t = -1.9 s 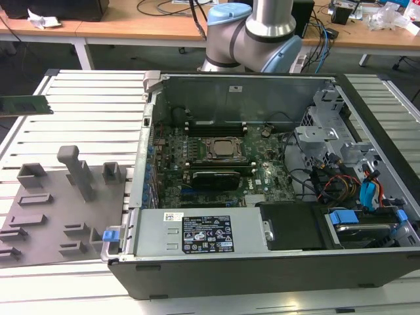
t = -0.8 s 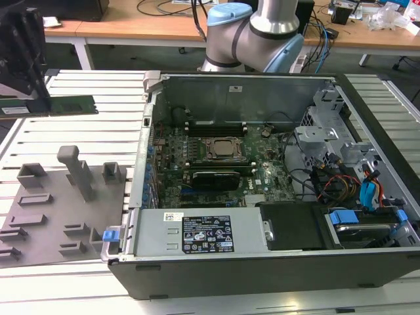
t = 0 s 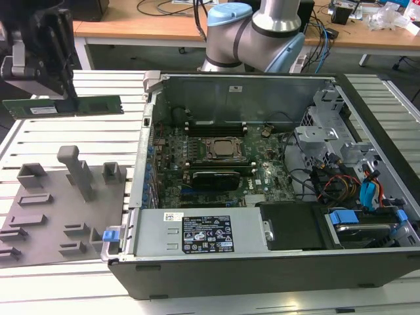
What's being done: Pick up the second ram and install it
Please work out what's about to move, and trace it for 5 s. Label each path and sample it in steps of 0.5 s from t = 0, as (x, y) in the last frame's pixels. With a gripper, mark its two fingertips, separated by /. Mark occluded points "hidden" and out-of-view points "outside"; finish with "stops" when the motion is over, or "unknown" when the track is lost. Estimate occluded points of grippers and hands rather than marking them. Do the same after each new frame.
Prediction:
green RAM stick: (64, 107) (86, 107) (109, 107) (132, 107) (154, 107) (179, 107) (204, 107) (223, 107) (233, 106) (243, 106) (253, 105)
gripper: (66, 112)/(68, 107) (89, 111)/(91, 107) (112, 111)/(113, 107) (135, 111)/(136, 107) (158, 111)/(158, 106) (183, 111)/(183, 106) (208, 111)/(208, 106) (227, 111)/(227, 106) (237, 111)/(237, 106) (248, 110)/(247, 105) (258, 110)/(257, 104)

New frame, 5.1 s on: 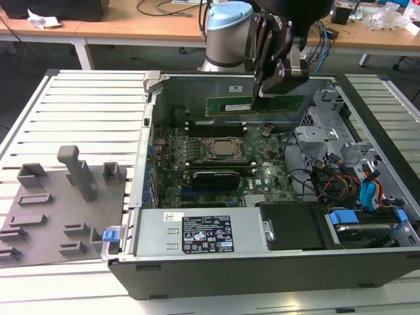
green RAM stick: (255, 105) (263, 102) (268, 101) (263, 104) (260, 109) (258, 114) (257, 118) (257, 122) (256, 126) stops
gripper: (260, 110)/(259, 104) (268, 107)/(267, 102) (273, 105)/(272, 101) (267, 108)/(266, 103) (264, 113)/(263, 108) (262, 118)/(262, 113) (262, 122)/(261, 117) (261, 126)/(260, 121) (260, 130)/(259, 125) stops

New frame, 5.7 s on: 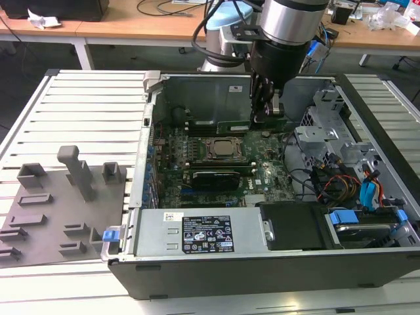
green RAM stick: (253, 127) (253, 126) (253, 126) (253, 126) (252, 126) (251, 125) (250, 127) (249, 129) (248, 131) stops
gripper: (257, 130)/(257, 125) (257, 129)/(257, 125) (257, 129)/(257, 125) (257, 129)/(256, 125) (256, 129)/(255, 125) (255, 129)/(254, 125) (253, 131)/(253, 126) (253, 133)/(252, 129) (251, 135)/(251, 130) stops

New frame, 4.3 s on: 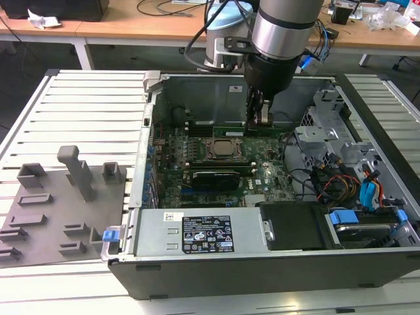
green RAM stick: (248, 132) (248, 133) (247, 135) (247, 136) (246, 138) (246, 140) (241, 144) (233, 148) (226, 155) (224, 156) (223, 158)
gripper: (251, 136)/(250, 131) (250, 137)/(250, 133) (250, 139)/(250, 134) (249, 140)/(249, 136) (249, 142)/(248, 137) (248, 144)/(248, 139) (243, 148)/(243, 144) (236, 151)/(235, 147) (229, 158)/(229, 153) (226, 159)/(226, 155) (225, 161)/(225, 156)

